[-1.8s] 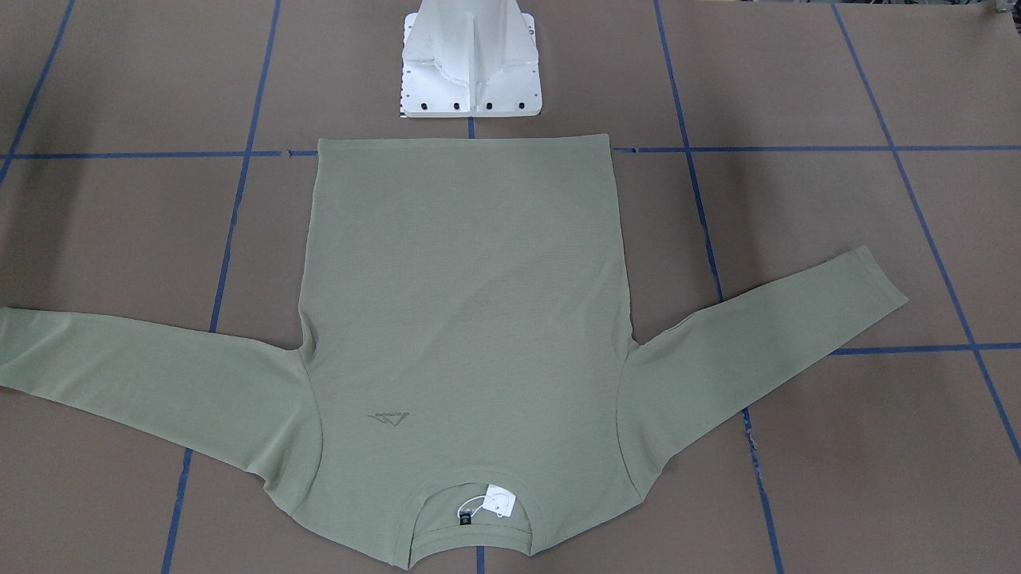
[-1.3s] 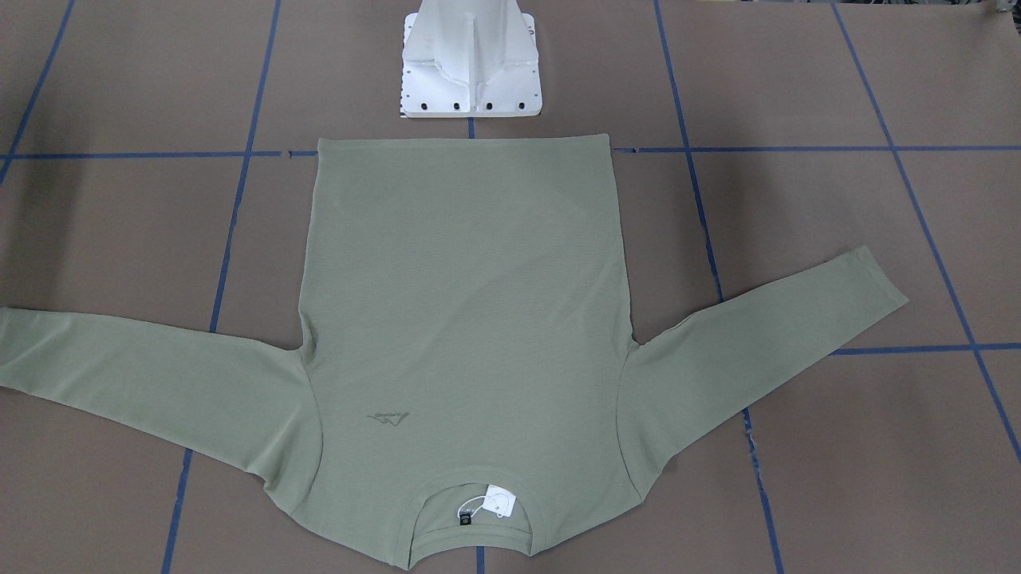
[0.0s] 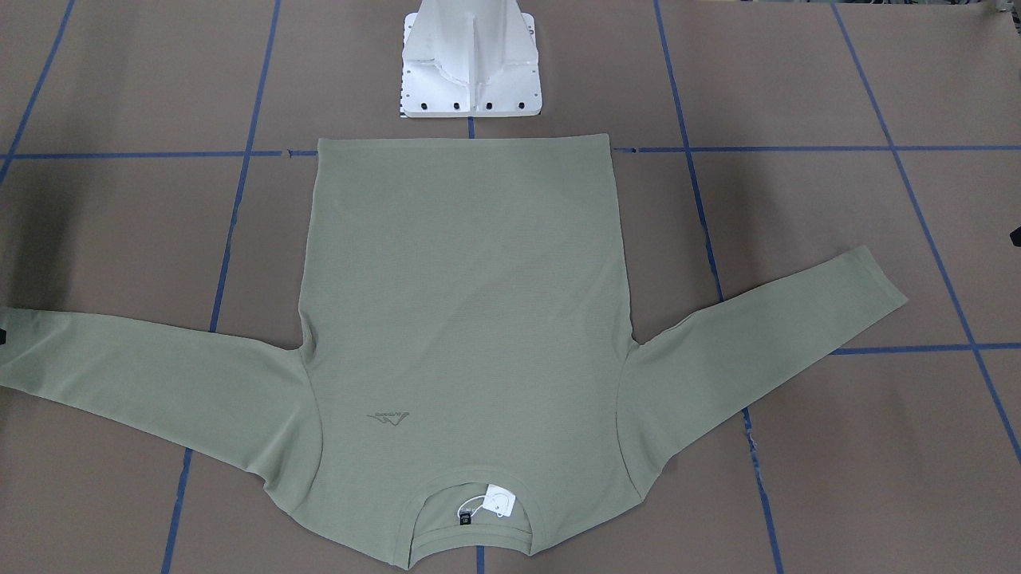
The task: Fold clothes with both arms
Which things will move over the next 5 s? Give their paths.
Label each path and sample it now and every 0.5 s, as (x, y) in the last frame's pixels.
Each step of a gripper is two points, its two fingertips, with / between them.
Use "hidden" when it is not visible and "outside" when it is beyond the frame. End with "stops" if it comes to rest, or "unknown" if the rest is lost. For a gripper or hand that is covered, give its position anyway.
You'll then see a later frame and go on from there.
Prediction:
green long-sleeved shirt: (453, 351) (453, 351) (453, 351) (453, 351) (454, 351) (472, 350) (490, 349) (508, 348) stops
robot's right gripper: (2, 340)/outside (18, 339)/outside (23, 339)/outside (14, 345)/outside (16, 344)/(14, 345) (97, 359)/(95, 360) (333, 369)/(331, 370) (560, 325)/(557, 326) (591, 321)/(588, 322) (625, 311)/(617, 314) (670, 292)/(616, 312)

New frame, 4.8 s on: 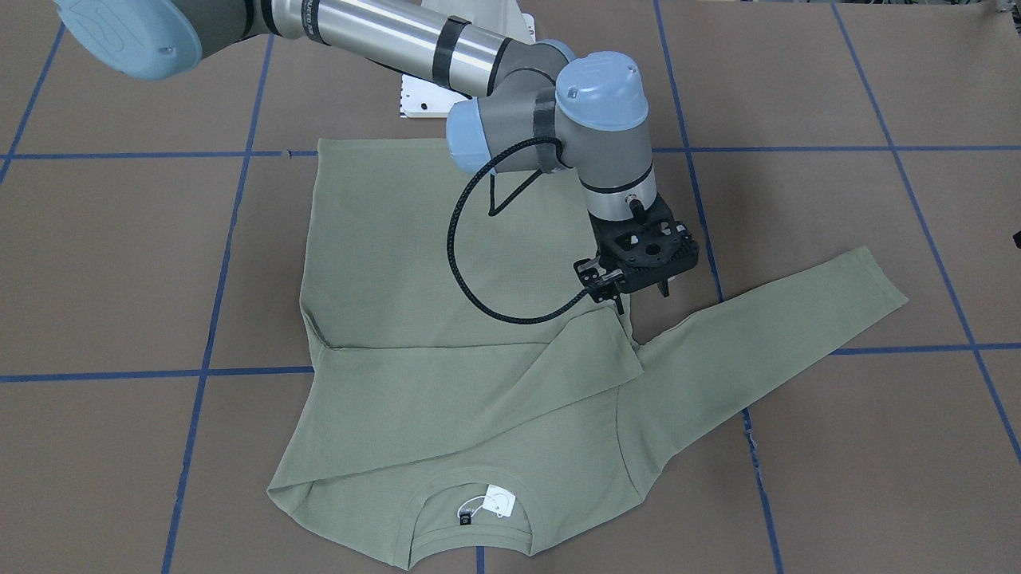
robot's left gripper: outside/(1018, 245) outside/(1018, 252) (985, 274)/(934, 276) (927, 269)/(885, 279) (920, 275)/(879, 286) (905, 274)/(863, 285) (898, 276)/(863, 284) (902, 272)/(864, 282) (902, 270)/(860, 280) (894, 272)/(858, 281) (876, 279)/(870, 280)
robot's right gripper: (660, 296)/(624, 310) (657, 299)/(592, 317) (497, 318)/(426, 326) (276, 326)/(197, 336) (180, 301)/(94, 310) (172, 295)/(86, 304) stops

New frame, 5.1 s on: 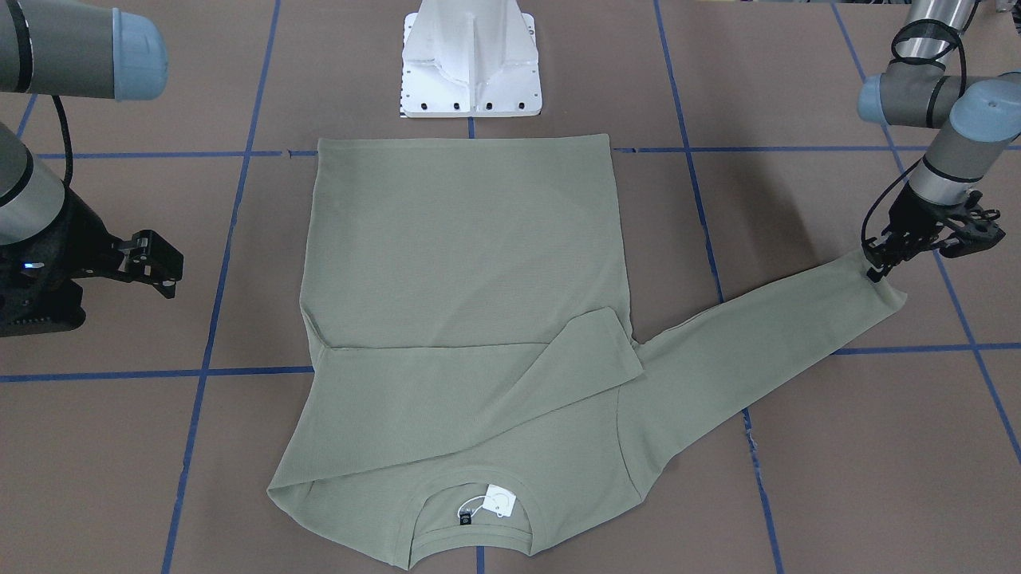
green long-sleeved shirt: (509, 348) (506, 348) (496, 349) (486, 351) (475, 349) (463, 348) stops
robot's left gripper: (875, 279)/(871, 280) (856, 272)/(855, 273) (804, 297)/(802, 297) (705, 329)/(703, 330) (502, 325)/(499, 326) (377, 275)/(375, 276) (360, 283)/(357, 284) (322, 250)/(272, 253) (371, 262)/(306, 264) (489, 255)/(429, 253) (617, 238)/(562, 231)
robot's right gripper: (171, 291)/(84, 299) (158, 281)/(73, 288) (113, 239)/(31, 244) (64, 222)/outside (58, 217)/outside (54, 220)/outside (54, 222)/outside (56, 226)/outside (73, 232)/outside (196, 233)/(134, 233) (293, 198)/(238, 196)

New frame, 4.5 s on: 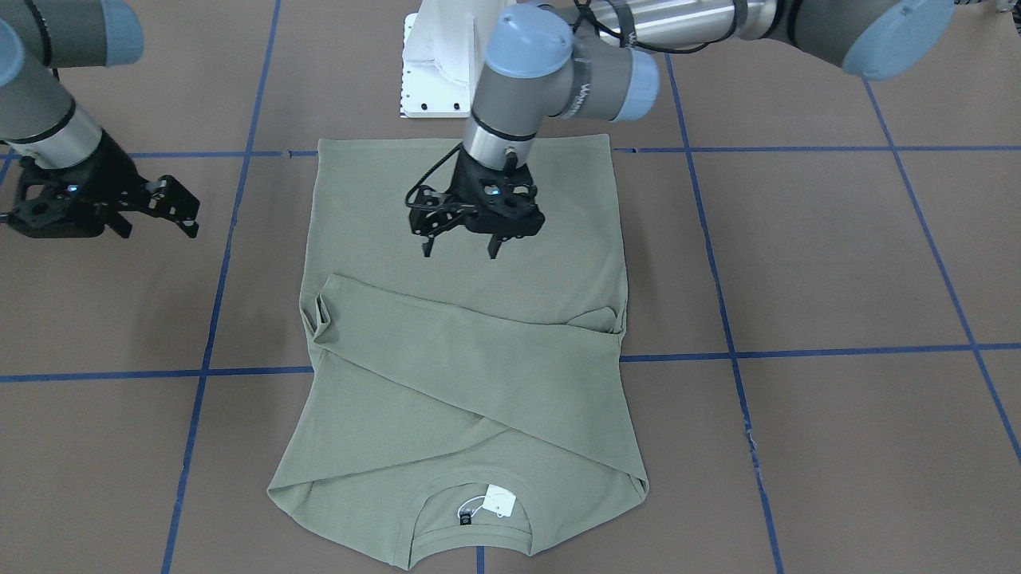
robot's left gripper: (487, 255)/(428, 253) (617, 239)/(561, 231) (677, 210)/(621, 199) (678, 207)/(622, 197) (675, 207)/(619, 196) (673, 207)/(617, 196) (673, 206)/(617, 196) (673, 207)/(618, 196) (673, 207)/(618, 196) (672, 198)/(619, 193) (635, 164)/(588, 165)
robot's right gripper: (195, 233)/(133, 233) (292, 198)/(237, 196) (335, 162)/(284, 162) (365, 153)/(318, 154) (367, 153)/(320, 154) (347, 153)/(298, 153) (345, 153)/(299, 152) (335, 154)/(317, 154) (330, 152)/(328, 152) (338, 141)/(336, 141) (335, 141)/(333, 141)

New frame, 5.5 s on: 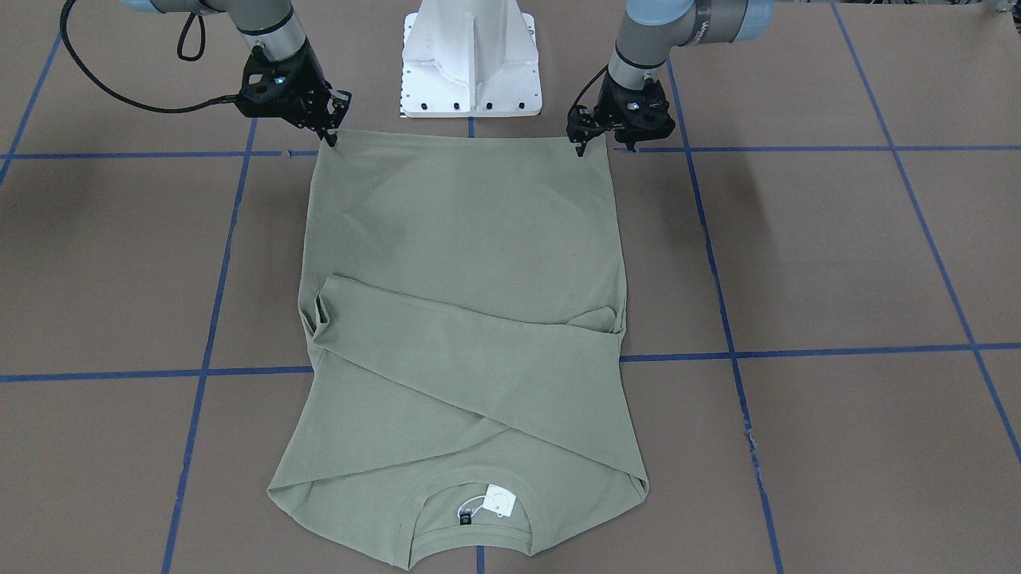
green long-sleeved shirt: (463, 348) (463, 348) (463, 348) (463, 348) (463, 348) (462, 338) (458, 295) (454, 252) (454, 259) (454, 289) (456, 317)
robot's left gripper: (626, 147)/(581, 153) (627, 143)/(582, 150) (616, 141)/(574, 148) (608, 144)/(579, 149) (593, 143)/(587, 144) (583, 122)/(581, 123) (588, 86)/(585, 86) (584, 45)/(581, 45) (588, 37)/(585, 37) (601, 123)/(598, 123) (619, 201)/(615, 202)
robot's right gripper: (333, 145)/(331, 145) (331, 147)/(329, 147) (330, 147)/(328, 147) (329, 148)/(327, 148) (325, 150)/(323, 150) (317, 149)/(315, 148) (302, 110)/(300, 110) (301, 44)/(299, 44) (301, 63)/(299, 63) (301, 134)/(299, 134) (295, 222)/(293, 222)

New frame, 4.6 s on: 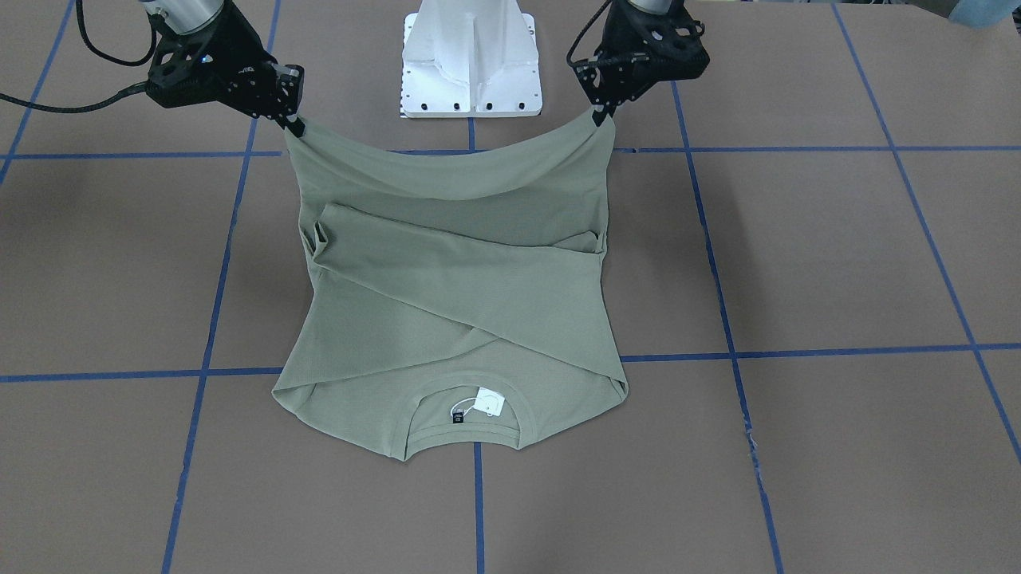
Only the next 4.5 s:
green long-sleeved shirt: (455, 297) (456, 325) (457, 331) (457, 335) stops
robot's left gripper: (609, 148)/(606, 149) (621, 218)/(618, 218) (622, 286)/(619, 286) (632, 335)/(630, 336) (643, 364)/(640, 365) (641, 372)/(638, 373) (638, 373)/(631, 375) (653, 364)/(610, 377) stops
robot's right gripper: (294, 154)/(292, 154) (297, 248)/(295, 248) (294, 332)/(292, 332) (302, 388)/(300, 387) (294, 403)/(292, 403) (294, 404)/(292, 404) (295, 405)/(291, 404) (310, 408)/(257, 396) (310, 346)/(256, 341) (329, 271)/(279, 268)

